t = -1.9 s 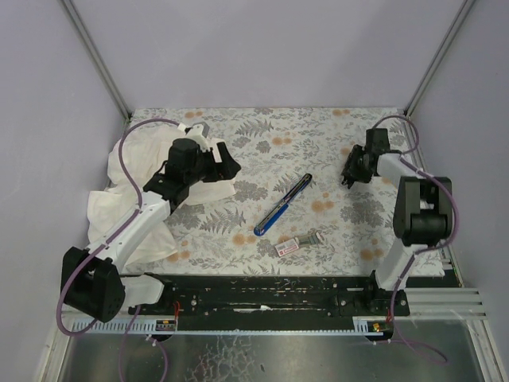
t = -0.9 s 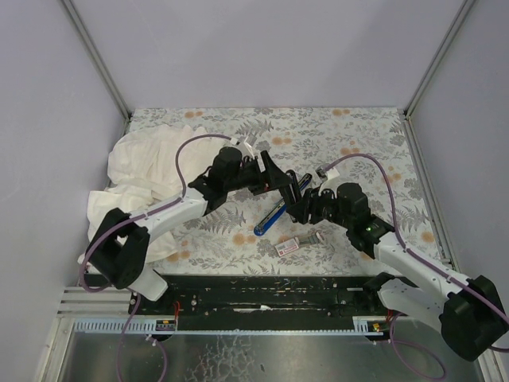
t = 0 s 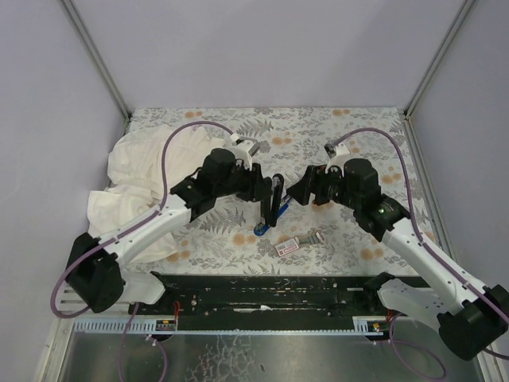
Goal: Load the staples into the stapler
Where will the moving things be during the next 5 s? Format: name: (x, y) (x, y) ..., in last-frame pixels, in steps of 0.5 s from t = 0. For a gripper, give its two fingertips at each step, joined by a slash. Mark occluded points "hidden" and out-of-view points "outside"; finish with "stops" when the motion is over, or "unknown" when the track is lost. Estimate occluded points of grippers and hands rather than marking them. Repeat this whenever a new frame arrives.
black stapler: (272, 201) (272, 217) (272, 222) (278, 219) (302, 197) (309, 190) (298, 211) (282, 222) (280, 222) (287, 218) (290, 216)
robot's left gripper: (267, 189)/(272, 191) (272, 206)/(276, 211) (272, 210)/(277, 215) (274, 211)/(278, 216) (266, 204)/(272, 208) (238, 229)/(254, 236) (248, 225)/(264, 232) (260, 222)/(274, 230) (267, 228)/(274, 233) (259, 238)/(264, 241) (256, 239)/(263, 243)
robot's right gripper: (288, 190)/(304, 186) (287, 203)/(298, 203) (286, 206)/(292, 206) (283, 207)/(283, 207) (317, 179)/(318, 179) (334, 159)/(335, 159) (324, 184)/(324, 184) (310, 195)/(310, 195) (308, 198)/(309, 199) (313, 196)/(321, 201) (320, 193)/(330, 200)

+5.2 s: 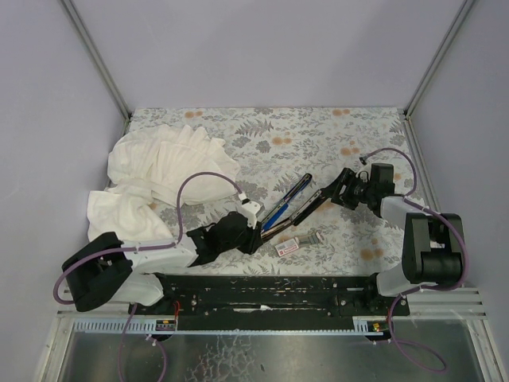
robot's left gripper: (257, 239)/(262, 242) (259, 238)/(261, 239) (258, 237)/(261, 238) (251, 236)/(263, 242) (225, 174)/(252, 180) (199, 171)/(227, 174) (199, 172)/(226, 176) (199, 172)/(227, 176) (200, 173)/(227, 176) (232, 202)/(252, 201) (246, 216)/(266, 216)
robot's right gripper: (320, 193)/(331, 199) (322, 192)/(332, 200) (332, 188)/(340, 199) (338, 187)/(348, 196) (309, 222)/(319, 222) (305, 238)/(316, 236) (301, 238)/(310, 236) (299, 239)/(307, 237) (300, 236)/(306, 234) (298, 232)/(304, 230) (299, 239)/(306, 237)

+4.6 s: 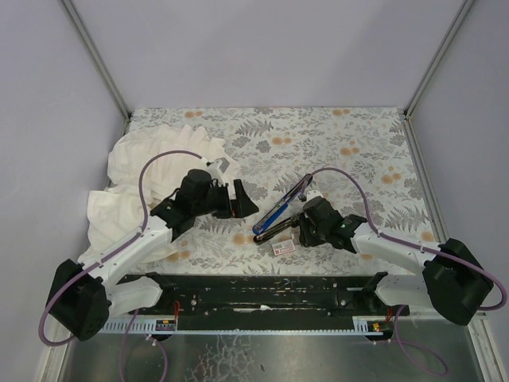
robot's left gripper: (239, 209)/(258, 208) (248, 218)/(267, 218) (261, 224)/(280, 223) (269, 225)/(288, 224) (280, 233)/(296, 242) (294, 234)/(302, 240) (298, 234)/(304, 239) (300, 233)/(305, 236) (299, 235)/(301, 237) (300, 241)/(301, 242) (301, 244)/(302, 244)
robot's right gripper: (301, 239)/(307, 238) (299, 239)/(306, 237) (297, 234)/(305, 231) (301, 236)/(309, 233) (304, 227)/(315, 226) (310, 223)/(320, 224) (309, 226)/(320, 227) (309, 228)/(320, 229) (308, 229)/(318, 230) stops

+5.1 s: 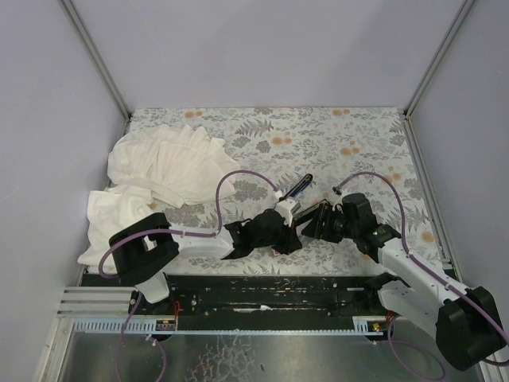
black stapler: (291, 222) (291, 222) (291, 222) (291, 222) (291, 222) (291, 222) (291, 223) (294, 226) (301, 226) stops
blue stapler: (283, 205) (283, 205) (283, 205) (283, 205) (283, 205) (283, 205) (284, 205) (286, 207) (291, 210) stops
white and red staple box: (283, 247) (283, 247) (283, 247) (283, 247) (283, 247) (283, 247) (284, 249) (292, 253) (309, 259) (317, 262) (317, 262)
small tray of staples: (305, 238) (305, 238) (305, 238) (305, 238) (305, 238) (305, 238) (306, 238) (308, 238) (313, 237) stops
robot's left gripper: (300, 244)/(301, 244) (302, 244)/(303, 244) (303, 243)/(304, 244) (304, 243)/(305, 243) (294, 229)/(307, 233) (252, 205)/(271, 203) (259, 221)/(276, 221) (272, 234)/(288, 235) (289, 243)/(305, 246) (257, 188)/(276, 189) (224, 170)/(246, 170)
robot's right gripper: (302, 232)/(313, 234) (300, 232)/(305, 233) (299, 234)/(306, 235) (301, 234)/(304, 234) (303, 232)/(306, 233) (307, 228)/(309, 228) (308, 209)/(311, 209) (308, 207)/(311, 207) (310, 207)/(313, 208) (299, 219)/(302, 219) (295, 224)/(298, 224)

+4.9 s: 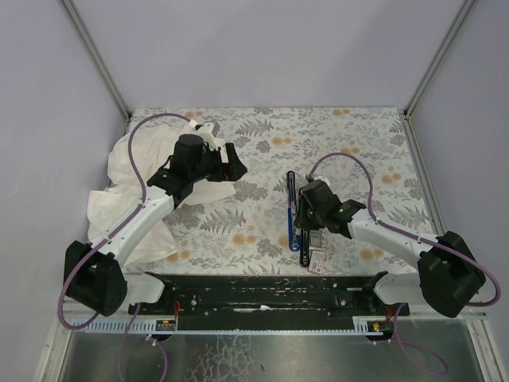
robot's right gripper: (296, 223)/(299, 223) (293, 226)/(297, 227) (293, 227)/(297, 227) (293, 226)/(296, 226) (292, 227)/(297, 227) (288, 227)/(298, 226) (294, 220)/(305, 219) (315, 231)/(322, 232) (311, 234)/(316, 234) (310, 237)/(314, 238) (310, 239)/(314, 239)

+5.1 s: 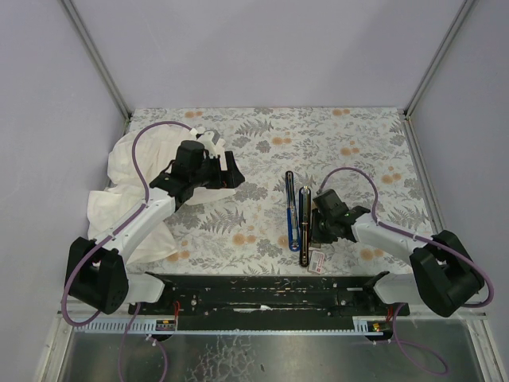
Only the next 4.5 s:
robot's left gripper: (222, 177)/(243, 177) (222, 177)/(243, 177) (220, 174)/(242, 174) (220, 174)/(241, 174) (220, 174)/(241, 174) (220, 174)/(241, 174) (219, 175)/(240, 174) (212, 171)/(235, 170) (211, 170)/(234, 169) (206, 170)/(229, 168)
robot's right gripper: (310, 240)/(313, 240) (310, 235)/(312, 235) (277, 239)/(278, 239) (252, 252)/(254, 252) (253, 254)/(255, 254) (257, 249)/(261, 249) (259, 248)/(269, 246) (243, 253)/(254, 251) (246, 254)/(252, 252) (252, 252)/(255, 251)

